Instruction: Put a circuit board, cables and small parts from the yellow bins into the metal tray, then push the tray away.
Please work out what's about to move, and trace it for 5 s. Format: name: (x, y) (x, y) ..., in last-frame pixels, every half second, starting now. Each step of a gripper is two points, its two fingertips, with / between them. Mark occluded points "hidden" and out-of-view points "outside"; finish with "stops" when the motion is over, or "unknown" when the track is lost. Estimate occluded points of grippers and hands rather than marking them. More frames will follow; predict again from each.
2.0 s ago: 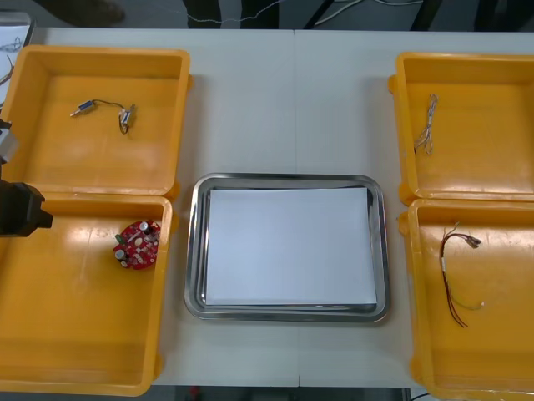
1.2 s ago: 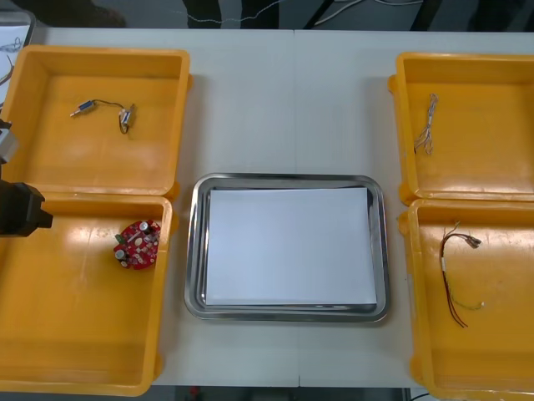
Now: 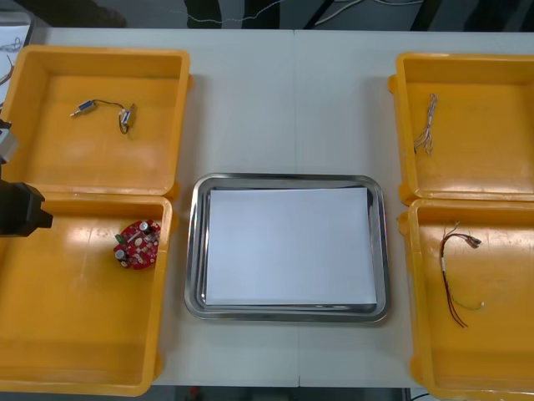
robot's left gripper: (47, 223)/(15, 224) (47, 223)/(15, 224) (47, 223)/(15, 224) (47, 223)/(15, 224) (47, 223)/(15, 224) (53, 233)/(22, 234) (96, 217)/(69, 217) (120, 236)/(94, 232) (125, 250)/(100, 243) (132, 254)/(108, 248) (131, 259)/(108, 252)
robot's right gripper: outside outside outside outside outside outside (515, 252)/outside (465, 255)/(495, 254) (452, 261)/(481, 260) (440, 265)/(467, 265) (436, 267)/(462, 267)

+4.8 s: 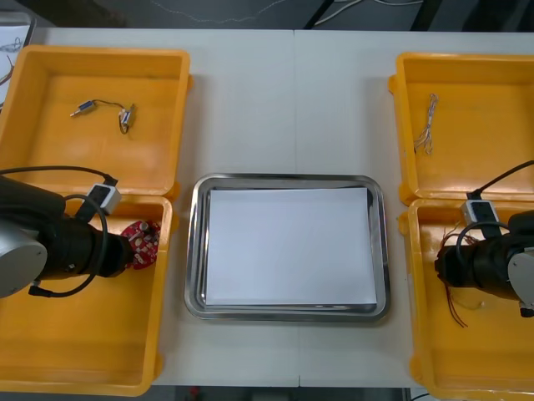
red circuit board: (138, 245) (138, 245) (136, 248) (128, 251) (94, 256) (72, 277) (71, 292) (74, 297) stops
multicoloured wire harness: (457, 272) (457, 272) (460, 271) (470, 270) (503, 267) hidden hidden (529, 211) (482, 224) (452, 225) (441, 226)
robot's left gripper: (131, 256)/(108, 250) (130, 259)/(111, 254) (124, 257)/(117, 255) (114, 261)/(107, 259) (73, 266)/(65, 264) (50, 294)/(41, 292) (52, 304)/(44, 303) (56, 309)/(48, 307) (67, 309)/(41, 304) (51, 299)/(23, 297) (27, 279)/outside
robot's right gripper: (437, 266)/(464, 266) (434, 266)/(460, 266) (439, 263)/(452, 262) (450, 259)/(450, 259) (514, 246)/(515, 246) outside outside (526, 210)/(526, 209) (467, 212)/(467, 211) (435, 216)/(435, 215) (423, 219)/(424, 218)

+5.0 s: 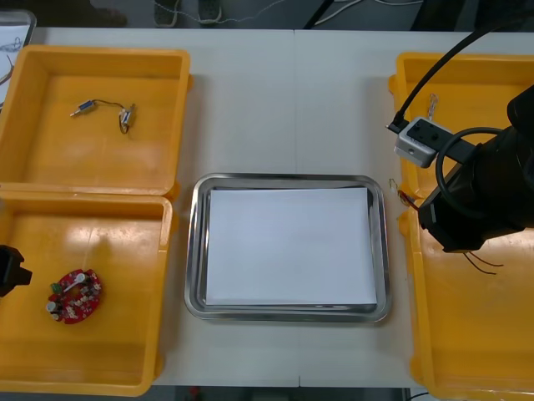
red circuit board: (74, 297) (74, 297) (74, 297) (74, 297) (74, 297) (72, 299) (77, 290) (87, 272) (96, 255) (140, 241) (186, 250)
robot's left gripper: (27, 279)/outside (44, 264)/(14, 278) (45, 269)/(18, 285) (60, 280)/(34, 296) (68, 284)/(42, 299) (62, 287)/(49, 295) (59, 289)/(54, 292) (63, 273)/(57, 275) (77, 238)/(71, 240) (134, 220)/(129, 220) (183, 224)/(177, 224)

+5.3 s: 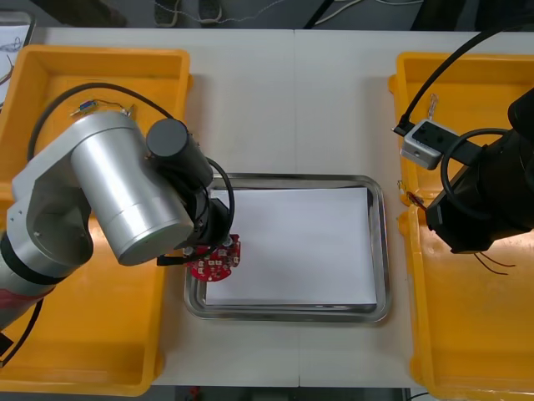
red circuit board: (213, 255) (227, 263) (232, 267) stops
multicoloured wire harness: (451, 229) (451, 229) (452, 229) (453, 229) (437, 234) (401, 240) (361, 245) (335, 254) (326, 266) (323, 270) (322, 269)
robot's left gripper: (204, 232)/(199, 232) (221, 243)/(216, 242) (226, 246)/(221, 246) (239, 246)/(212, 246) (237, 245)/(209, 246) (211, 224)/(182, 228) (157, 184)/(127, 193) (108, 189)/(78, 196) (72, 195)/(41, 197) (44, 215)/(12, 219) (48, 215)/(17, 218)
robot's right gripper: (433, 219)/(433, 219) (434, 219)/(434, 218) (434, 219)/(435, 219) (435, 220)/(436, 219) (422, 227)/(423, 226) (360, 239)/(361, 238) (336, 246)/(336, 245) (317, 255)/(317, 254) (311, 275)/(312, 275) (308, 286)/(311, 274) (307, 284)/(313, 258)

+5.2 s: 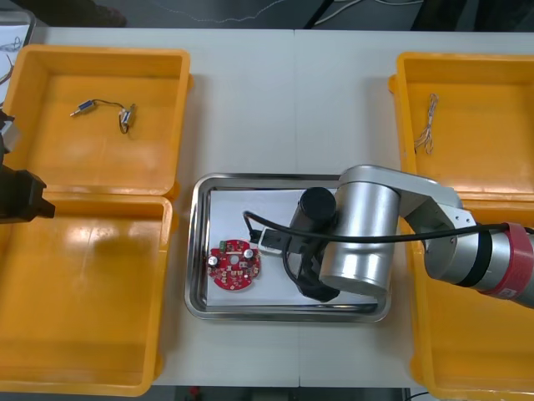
robot's left gripper: (50, 215)/(20, 217) (50, 219)/(20, 218) (50, 219)/(20, 218) (63, 188)/(34, 188) (73, 158)/(45, 158) (83, 137)/(56, 138) (90, 121)/(63, 122) (85, 103)/(57, 104) (91, 93)/(63, 94) (82, 92)/(56, 87) (86, 95)/(62, 91)
robot's right gripper: (309, 281)/(317, 255) (318, 263)/(328, 236) (339, 197)/(358, 173) (364, 132)/(390, 112) (432, 83)/(464, 73) (474, 71)/(509, 66) (491, 85)/(525, 87) (463, 77)/(493, 83) (447, 69)/(474, 77) (443, 77)/(470, 85) (431, 90)/(456, 97)

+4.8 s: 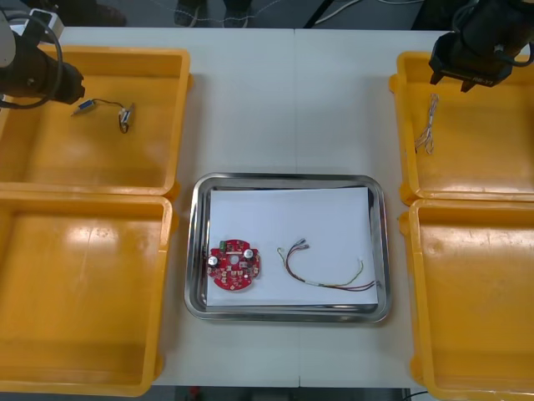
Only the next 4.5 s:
small blue solenoid with wire: (92, 107) (92, 107) (92, 107) (92, 107) (92, 105) (93, 102) (97, 101) (91, 105) (76, 101) (75, 99)
robot's left gripper: (83, 94)/(58, 89) (98, 102)/(74, 99) (103, 107)/(80, 103) (104, 100)/(81, 96) (103, 112)/(80, 108) (103, 109)/(81, 105) (100, 108)/(93, 106) (96, 116)/(90, 114) (73, 109)/(65, 107) (73, 110)/(65, 106)
robot's right gripper: (433, 85)/(459, 92) (428, 94)/(453, 102) (424, 105)/(447, 115) (414, 106)/(435, 117) (415, 101)/(436, 112) (417, 106)/(439, 116) (418, 121)/(439, 132) (418, 122)/(438, 133) (425, 126)/(430, 129) (428, 126)/(429, 126)

